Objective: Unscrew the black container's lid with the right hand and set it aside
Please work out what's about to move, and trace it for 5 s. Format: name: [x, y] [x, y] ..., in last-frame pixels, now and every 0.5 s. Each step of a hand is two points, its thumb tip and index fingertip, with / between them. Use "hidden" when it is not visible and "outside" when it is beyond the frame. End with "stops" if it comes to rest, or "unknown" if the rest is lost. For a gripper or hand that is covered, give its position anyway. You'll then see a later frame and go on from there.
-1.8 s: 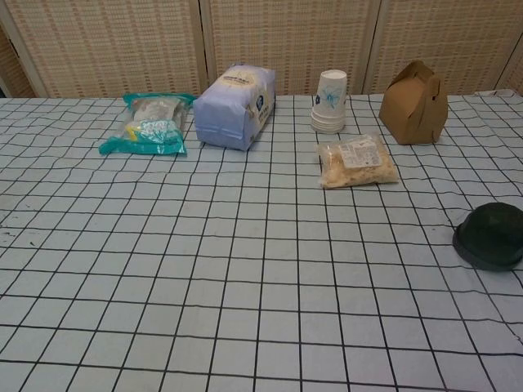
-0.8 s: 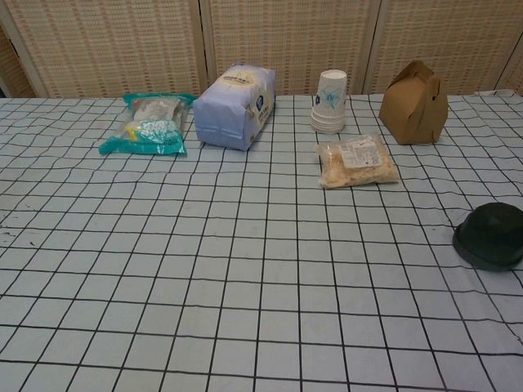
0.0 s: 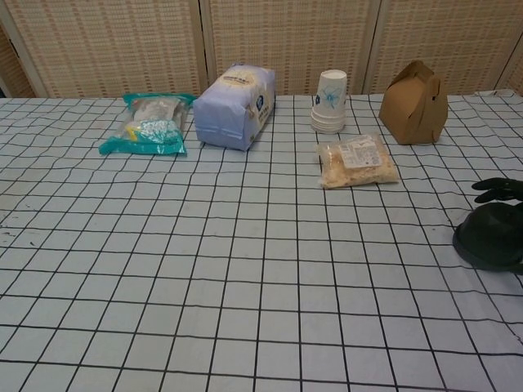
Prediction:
black dome lid: [493, 234] [492, 234] [493, 236] [500, 234] [502, 188] [465, 170] [475, 184] [474, 200] [446, 202] [472, 185] [451, 172]
black round base tray: [488, 246] [487, 246] [487, 248] [494, 245] [497, 198] [450, 186] [464, 195] [467, 209] [437, 216] [463, 196] [442, 183]
right robot hand: [507, 267]/[472, 187] [495, 268]/[462, 200] [491, 270]/[461, 215] [500, 269]/[472, 219] [503, 224]/[476, 169] [456, 205]/[431, 154] [470, 219]/[439, 167] [472, 237]/[438, 183] [443, 241]/[410, 187] [471, 220]/[437, 168] [449, 210]/[415, 153]

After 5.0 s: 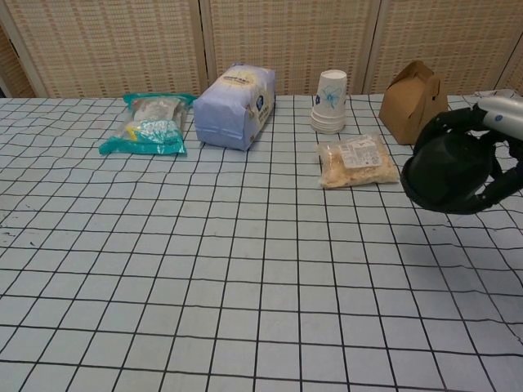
black dome lid: [450, 170] [463, 199] [464, 202] [468, 210] [474, 233] [467, 226] [466, 225] [465, 212] [485, 167] [517, 180] [509, 202]
black round base tray: [440, 181] [457, 210] [458, 213] [461, 221] [467, 244] [460, 238] [460, 237] stops
right robot hand: [449, 208]/[414, 151] [462, 234]/[431, 184] [464, 236]/[432, 187] [467, 244]/[435, 195] [479, 265]/[443, 213] [489, 251]/[441, 188] [490, 245]/[446, 193] [489, 229]/[450, 181] [496, 180]/[477, 132] outside outside

